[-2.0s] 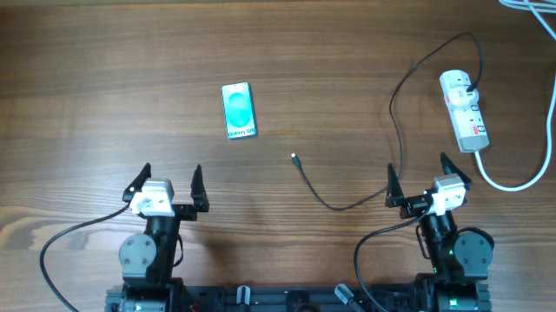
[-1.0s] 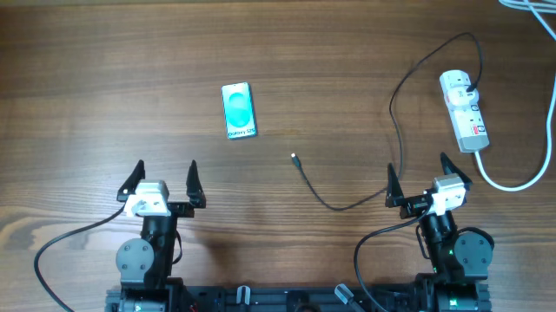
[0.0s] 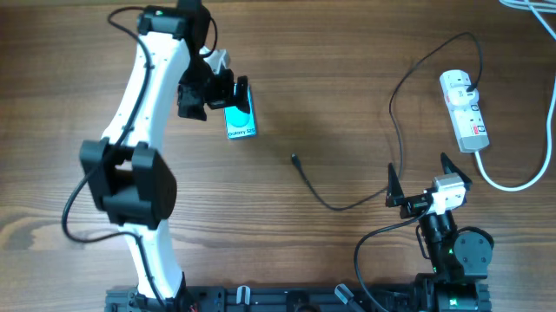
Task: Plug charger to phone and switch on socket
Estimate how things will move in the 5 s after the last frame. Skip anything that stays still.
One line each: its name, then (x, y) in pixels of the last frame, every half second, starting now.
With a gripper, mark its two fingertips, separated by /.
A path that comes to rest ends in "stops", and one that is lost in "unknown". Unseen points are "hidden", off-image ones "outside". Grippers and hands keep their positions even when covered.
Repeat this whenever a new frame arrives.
phone with turquoise screen: (239, 111) (239, 111) (239, 111) (238, 111) (236, 111) (236, 111) (237, 120) (235, 138) (235, 138) (235, 138) (240, 139)
robot's left gripper: (208, 118)/(247, 112) (219, 116)/(257, 105) (217, 145)/(249, 137) (218, 118)/(256, 114) (218, 113)/(255, 108) (223, 118)/(251, 116) (224, 118)/(251, 117) (219, 146)/(256, 144) (222, 149)/(252, 147) (221, 145)/(258, 141) (228, 145)/(253, 146)
robot's right gripper: (391, 164)/(439, 154) (391, 164)/(439, 154) (391, 164)/(439, 154) (391, 164)/(439, 154) (391, 164)/(439, 154) (391, 164)/(439, 154) (391, 164)/(439, 154) (391, 164)/(439, 154) (388, 165)/(437, 152) (390, 129)/(436, 119) (326, 130)/(350, 136)

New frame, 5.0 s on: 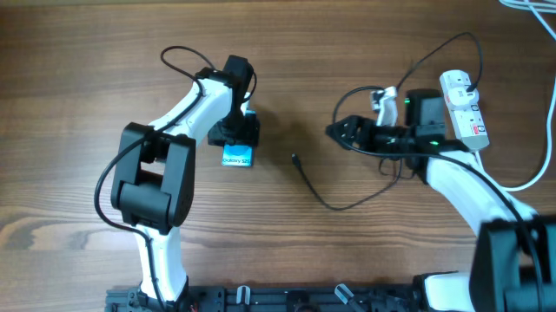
phone with turquoise screen: (240, 139) (263, 146) (265, 147) (272, 152) (273, 155) (273, 158) (271, 154) (269, 146) (268, 139) (268, 133) (232, 133)
robot's left gripper: (228, 145)/(253, 146) (251, 150)/(275, 153) (254, 151)/(278, 155) (261, 154)/(284, 159) (262, 155)/(286, 160) (261, 155)/(293, 161) (240, 153)/(269, 153) (238, 144)/(253, 139) (273, 138)/(278, 133) (275, 137)/(275, 137) (234, 133)/(235, 133)
robot's right gripper: (326, 130)/(350, 136) (286, 127)/(307, 140) (275, 122)/(290, 133) (279, 126)/(287, 131) (283, 139)/(288, 143) (283, 139)/(283, 139) (282, 139)/(283, 140) (279, 123)/(280, 124) (276, 115)/(276, 116) (275, 110)/(278, 118) (288, 105)/(306, 124)

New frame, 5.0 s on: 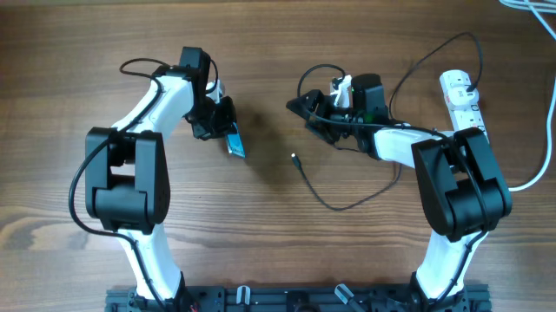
phone with turquoise screen: (232, 133) (222, 127) (224, 126) (225, 128) (224, 129) (222, 126) (221, 124) (231, 110) (231, 86) (206, 74) (219, 58)
black charger cable: (398, 130) (398, 130) (398, 130) (398, 130) (398, 130) (398, 130) (399, 130) (391, 126) (369, 120) (356, 116) (352, 116)
robot's left gripper: (234, 133)/(235, 133) (221, 130)/(222, 130) (222, 127)/(223, 127) (222, 127)/(223, 127) (222, 131)/(223, 130) (222, 128)/(223, 128) (222, 129)/(223, 129) (239, 119)/(240, 119) (248, 91)/(248, 90) (212, 73)/(212, 72) (229, 58)/(229, 58)
robot's right gripper: (288, 105)/(306, 124) (309, 87)/(304, 125) (318, 83)/(310, 120) (295, 97)/(320, 102) (305, 137)/(336, 125) (289, 169)/(303, 157) (299, 162)/(302, 160) (295, 161)/(295, 161) (245, 148)/(245, 148) (233, 137)/(233, 137) (231, 129)/(231, 129)

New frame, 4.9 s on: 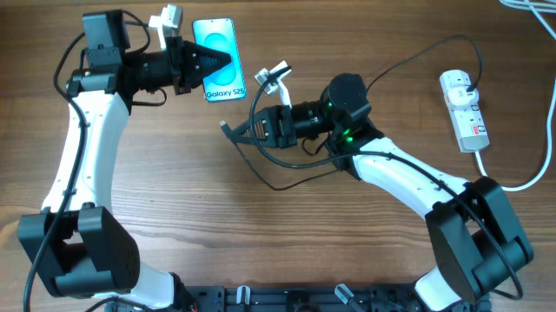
phone with turquoise screen: (219, 60) (218, 53) (217, 48) (216, 43) (213, 41) (210, 39) (211, 37) (214, 36) stops
black charger cable: (352, 118) (352, 110) (351, 108) (351, 107) (350, 107) (349, 108) (350, 107) stops
robot's left gripper: (228, 59)/(229, 59) (228, 54)/(229, 53) (227, 49)/(227, 49) (226, 44)/(226, 44) (231, 45)/(231, 45) (219, 38)/(219, 37) (219, 38)/(219, 37) (227, 35)/(227, 35) stops
robot's right gripper: (230, 137)/(230, 137) (231, 114)/(231, 114) (229, 109)/(229, 109) (230, 103)/(230, 103) (225, 95)/(225, 95) (226, 110)/(226, 110) (226, 104)/(226, 104) (226, 104)/(226, 104) (232, 98)/(232, 98) stops

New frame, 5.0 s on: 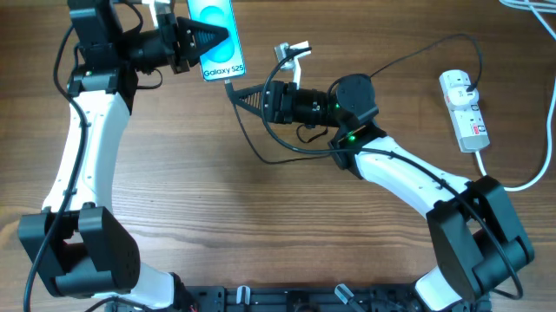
phone with turquoise screen: (216, 35) (216, 35) (217, 35) (219, 35) (219, 35) (215, 35) (214, 33) (224, 40) (236, 47) (236, 50) (240, 55)
robot's left gripper: (226, 35)/(226, 34) (226, 34)/(226, 33) (227, 34)/(227, 34) (229, 34)/(229, 34) (229, 34)/(229, 34) (225, 34)/(225, 33) (225, 33)/(225, 33) (236, 42)/(236, 42) (247, 47)/(247, 46) (247, 47)/(247, 47) (248, 54)/(248, 53)
robot's right gripper: (232, 97)/(232, 97) (232, 97)/(232, 97) (231, 97)/(232, 97) (231, 97)/(231, 97) (231, 96)/(231, 96) (230, 93)/(230, 93) (227, 90)/(227, 90) (234, 87)/(234, 88) (240, 113)/(239, 110) (239, 107)/(239, 107) (241, 111)/(240, 111)

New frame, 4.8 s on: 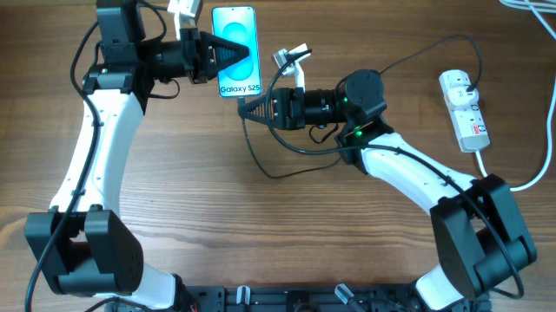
phone with turquoise screen: (236, 51) (244, 60) (251, 70) (251, 72) (253, 92) (282, 113) (306, 120) (308, 127) (311, 128) stops
black charger cable: (359, 111) (362, 114) (364, 117) (365, 118) (371, 121) (391, 124) (404, 126) stops
robot's left gripper: (247, 53)/(247, 53) (251, 59)/(251, 58) (260, 72)/(261, 72) (262, 72)/(262, 72) (248, 74)/(264, 65) (209, 96)/(241, 81) (178, 100)/(217, 87) stops
robot's right gripper: (240, 111)/(240, 111) (248, 95)/(251, 94) (254, 106)/(254, 103) (254, 104)/(254, 104) (256, 118)/(256, 118) (297, 128)/(298, 128) (313, 137)/(314, 137) (314, 145)/(317, 145) (316, 142)/(325, 141) (318, 140)/(332, 138) (411, 102)/(455, 111)

